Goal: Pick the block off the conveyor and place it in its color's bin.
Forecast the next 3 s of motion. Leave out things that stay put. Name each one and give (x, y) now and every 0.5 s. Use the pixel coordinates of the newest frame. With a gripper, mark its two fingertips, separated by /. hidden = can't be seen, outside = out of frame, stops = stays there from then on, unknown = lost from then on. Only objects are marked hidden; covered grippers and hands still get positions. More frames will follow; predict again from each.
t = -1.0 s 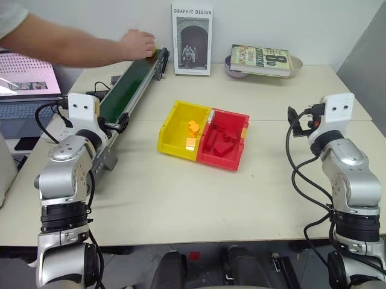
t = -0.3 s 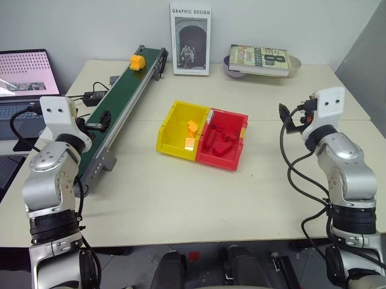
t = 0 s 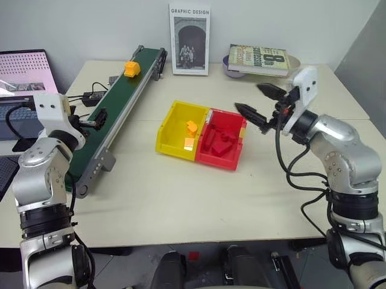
yellow-orange toy block: (132, 69) (124, 81) (113, 95) (101, 111) (86, 125) (103, 118) (176, 110)
left gripper: (104, 110)/(74, 107) (104, 113)/(76, 110) (107, 113)/(80, 108) (104, 116)/(79, 112) (95, 130)/(74, 124) (112, 123)/(92, 117) (183, 117)/(168, 108)
right gripper: (235, 104)/(256, 85) (209, 135)/(220, 108) (207, 136)/(218, 107) (203, 141)/(213, 111) (206, 143)/(215, 113) (211, 140)/(224, 112) (220, 138)/(239, 113)

